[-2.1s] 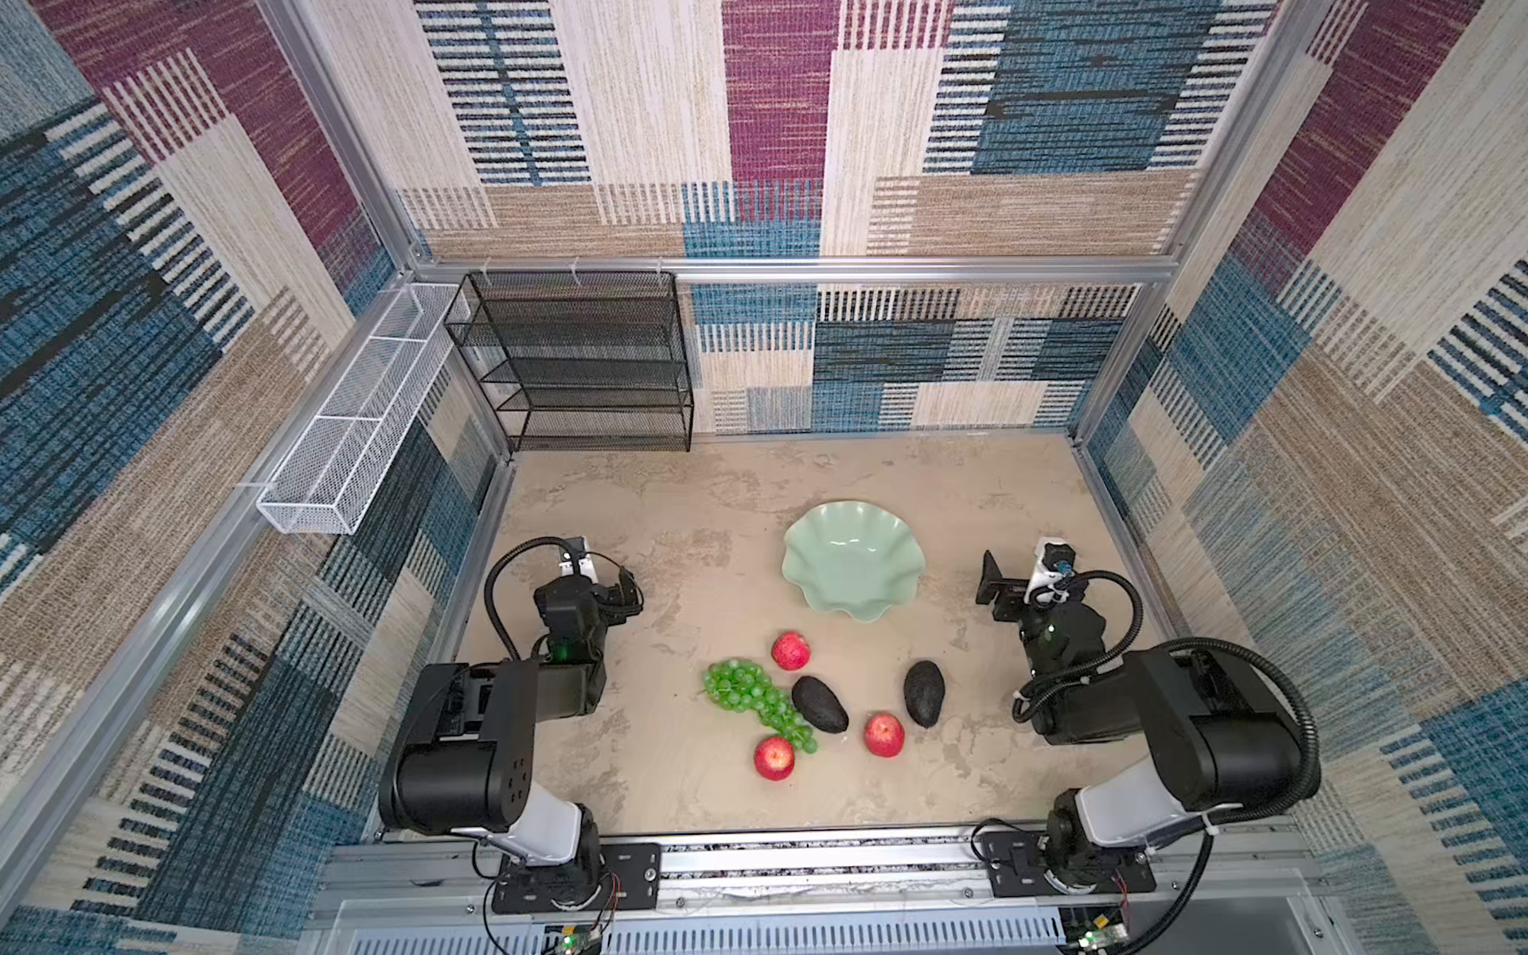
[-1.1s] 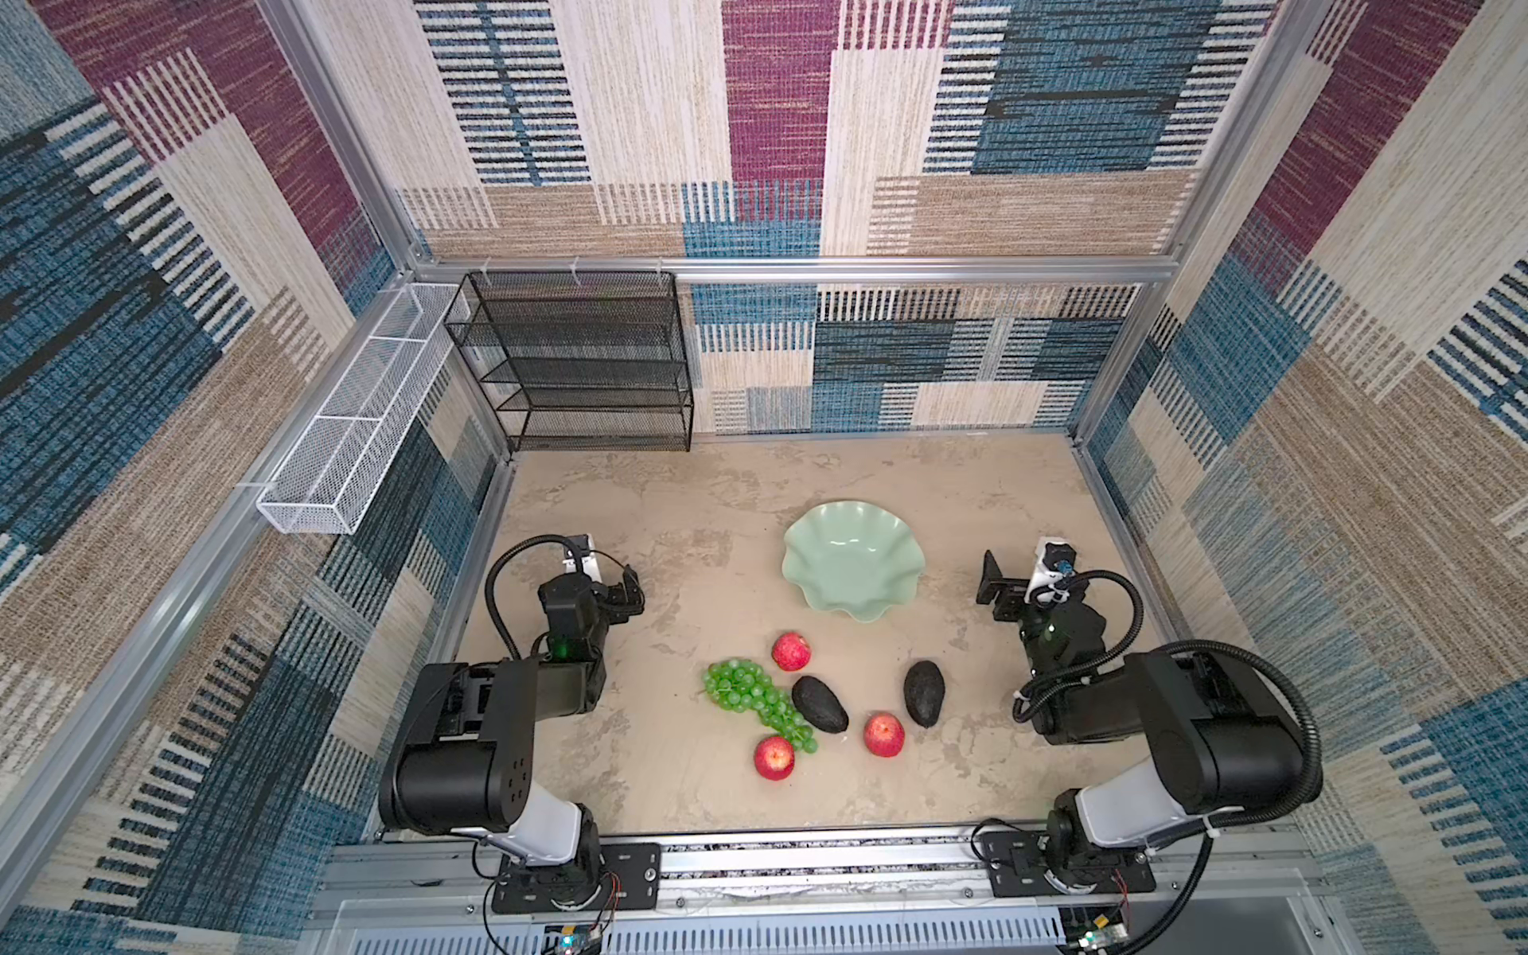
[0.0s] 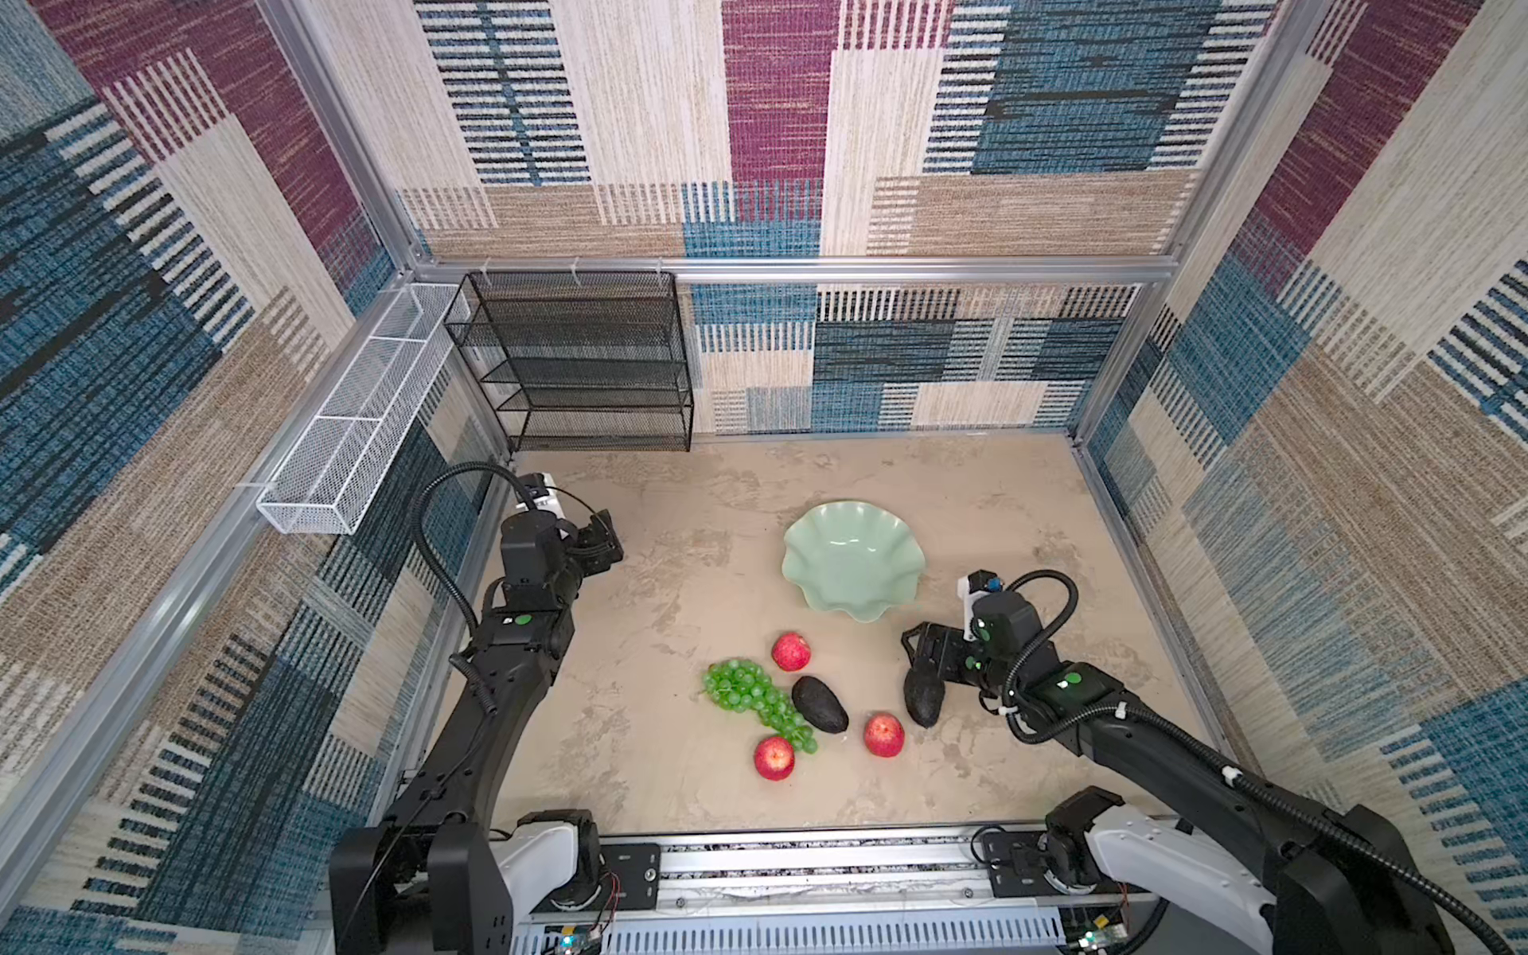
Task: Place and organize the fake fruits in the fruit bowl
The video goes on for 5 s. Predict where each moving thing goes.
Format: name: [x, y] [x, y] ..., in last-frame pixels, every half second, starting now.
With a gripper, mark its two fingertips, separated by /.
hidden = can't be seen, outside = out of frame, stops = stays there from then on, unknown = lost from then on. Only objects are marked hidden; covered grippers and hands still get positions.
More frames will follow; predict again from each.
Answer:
dark avocado: [924, 692] [922, 675] [889, 608] [831, 551] [824, 569] [824, 575] [824, 575] [824, 575] [824, 575] [824, 575] hidden
red apple: [773, 757] [773, 757] [773, 757] [773, 757] [773, 757] [773, 757] [773, 757] [773, 757] hidden hidden [826, 590]
robot's left gripper: [553, 531]/[606, 515] [558, 535]/[612, 519] [557, 536]/[611, 520] [552, 534]/[607, 518] [551, 534]/[606, 517] [561, 535]/[613, 520] [689, 639]/[732, 636] [740, 731]/[786, 748] [753, 748]/[793, 765] [772, 698]/[802, 713] [830, 554]/[857, 565]
robot's right gripper: [903, 638]/[953, 649] [896, 678]/[931, 685] [880, 581]/[911, 585] [805, 540]/[834, 538] [805, 561]/[840, 560] [821, 518]/[875, 520] [866, 518]/[923, 524] [879, 532]/[935, 540] [885, 533]/[941, 541] [886, 535]/[943, 543] [923, 544]/[982, 553]

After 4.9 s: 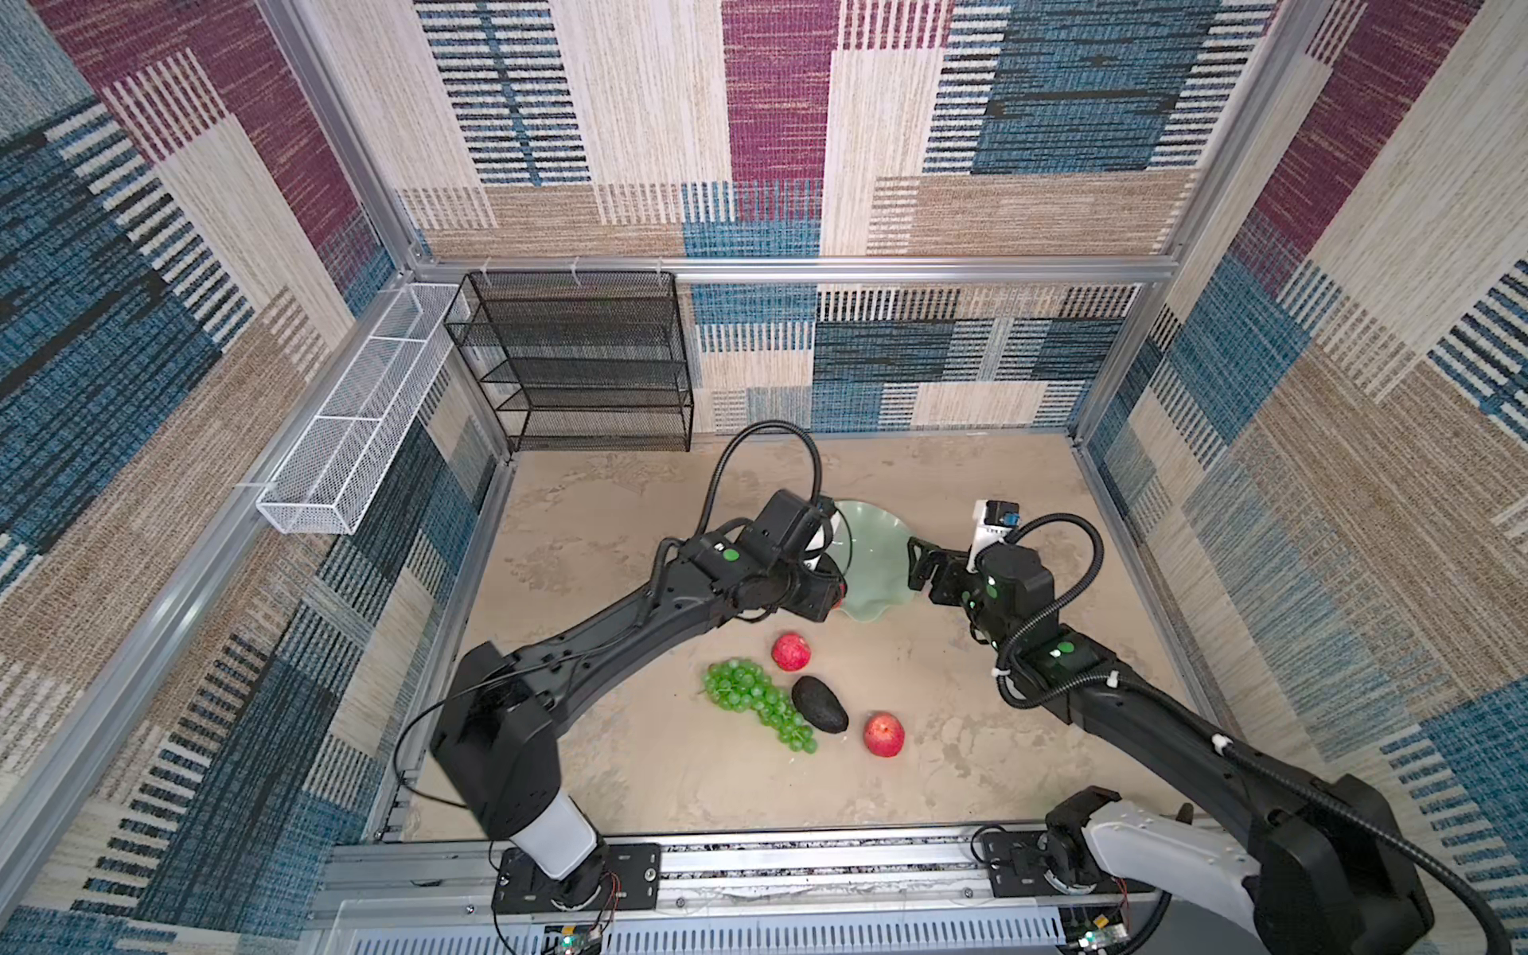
red apple: [826, 590] hidden hidden [848, 556] stops
red apple: [883, 735] [883, 735] [883, 735] [883, 735] hidden [879, 630] hidden hidden [864, 580] stops
robot's left gripper: [811, 585]/[839, 596] [841, 544]/[867, 553] [831, 554]/[863, 563] [810, 508]/[847, 511] [688, 529]/[732, 522] [669, 552]/[713, 542] [666, 582]/[709, 571] [676, 598]/[717, 587] [742, 616]/[783, 617] [766, 643]/[805, 650] [776, 645]/[799, 650]
robot's right gripper: [911, 541]/[969, 549] [931, 556]/[989, 568] [918, 579]/[974, 590] [872, 667]/[923, 667] [858, 730]/[898, 730] [865, 618]/[897, 622] [858, 565]/[889, 565] [841, 568]/[880, 568] [858, 536]/[914, 538] [880, 546]/[937, 550] [881, 546]/[939, 550]

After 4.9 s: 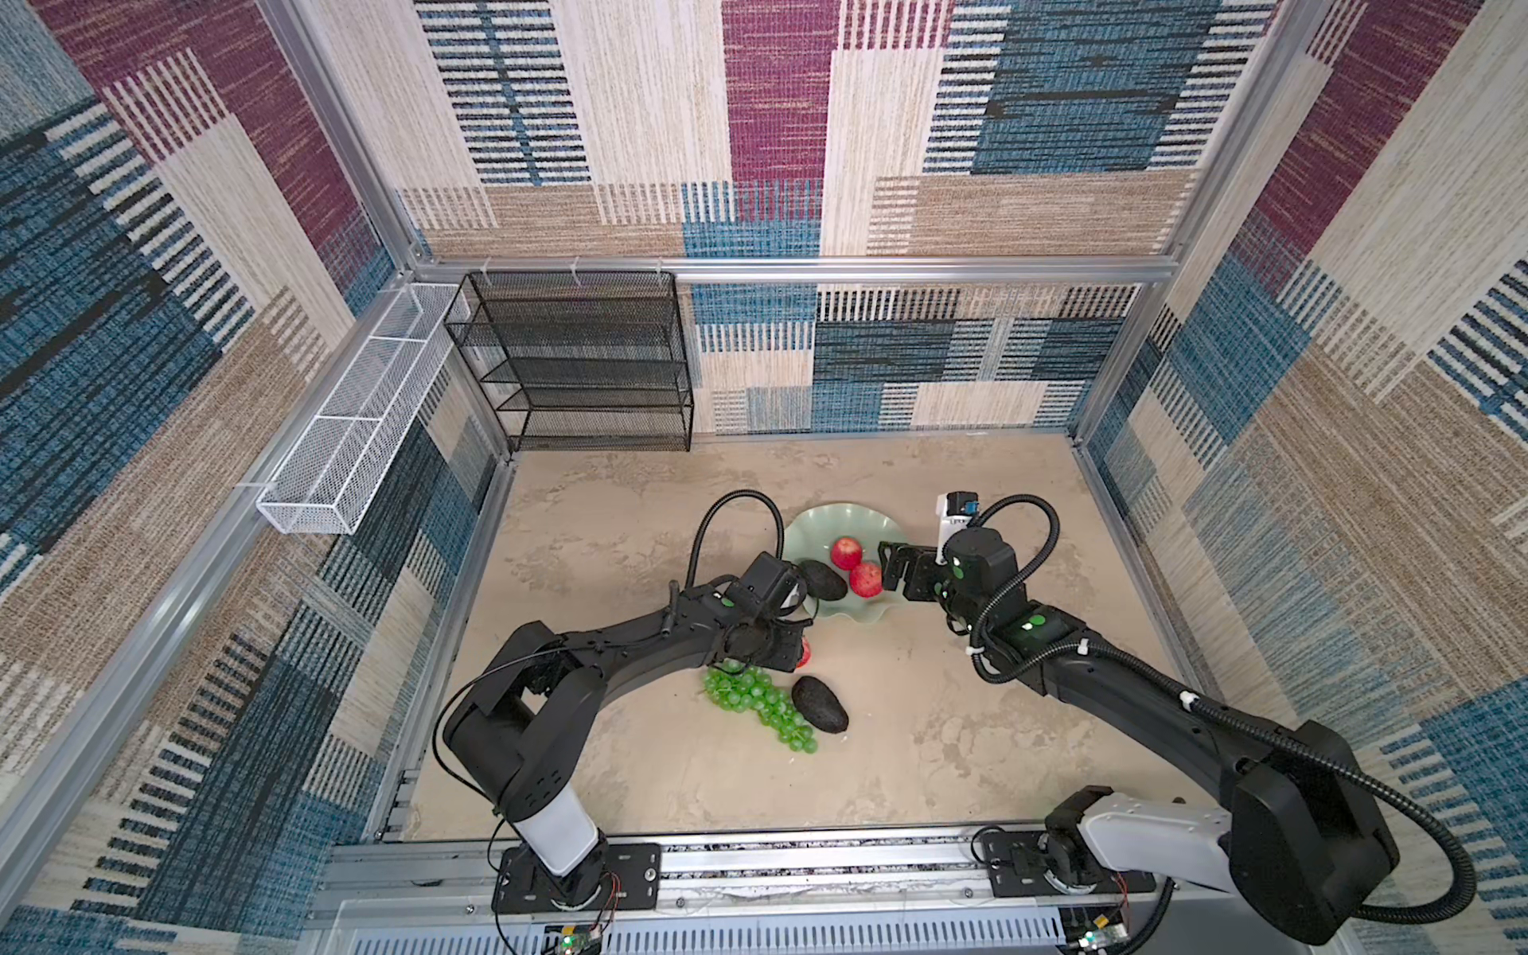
red apple: [793, 649] [809, 567] [819, 518] hidden [824, 552] stops
robot's left gripper: [777, 649]/[800, 654] [785, 571]/[809, 579] [808, 517]/[830, 523] [808, 535]/[831, 541] [798, 521]/[835, 528] [694, 508]/[743, 510] [649, 536]/[699, 531] [654, 532]/[703, 525] [646, 545]/[696, 538] stops
robot's right gripper: [881, 546]/[939, 550] [882, 545]/[940, 550] [889, 561]/[947, 567] [888, 563]/[946, 569] [881, 570]/[936, 573] [799, 687]/[844, 663] [809, 690]/[840, 679] [893, 574]/[930, 577] [836, 588]/[885, 573] [807, 694]/[853, 669] [812, 705]/[841, 692]

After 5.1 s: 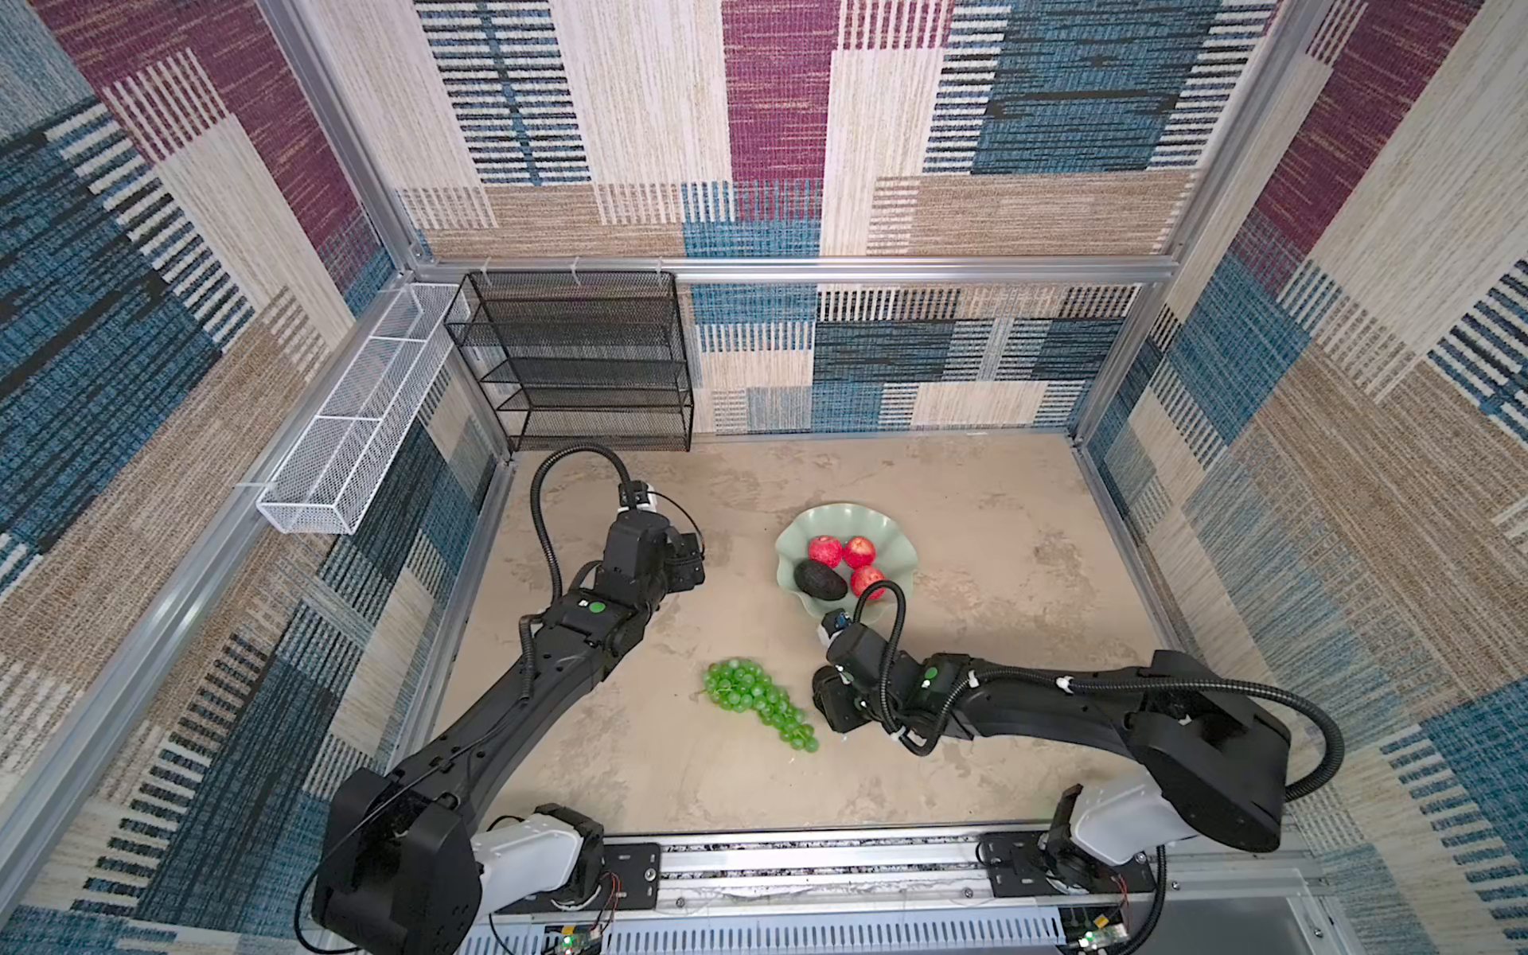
dark avocado: [836, 697] [893, 568] [881, 542] [883, 549] [883, 549] [883, 549] hidden hidden hidden [883, 549] [883, 549]
green grape bunch: [759, 700] [759, 700] [759, 700] [759, 700] [759, 700] [767, 690] [826, 575] [854, 546] stops
robot's left gripper: [643, 549]/[693, 541] [641, 547]/[690, 538] [650, 552]/[699, 546] [696, 534]/[741, 544] [712, 550]/[750, 570] [709, 554]/[748, 575] [720, 554]/[756, 574] [759, 546]/[794, 564] [706, 547]/[754, 564] [566, 602]/[630, 596] [552, 598]/[611, 587]
robot's right gripper: [817, 700]/[843, 689] [875, 563]/[906, 560] [866, 535]/[897, 531] [832, 552]/[881, 536] [745, 715]/[775, 666] [743, 695]/[759, 676] [800, 569]/[818, 561] [832, 543]/[857, 537] [853, 525]/[905, 514] [979, 560]/[1046, 569] [987, 565]/[1054, 570]

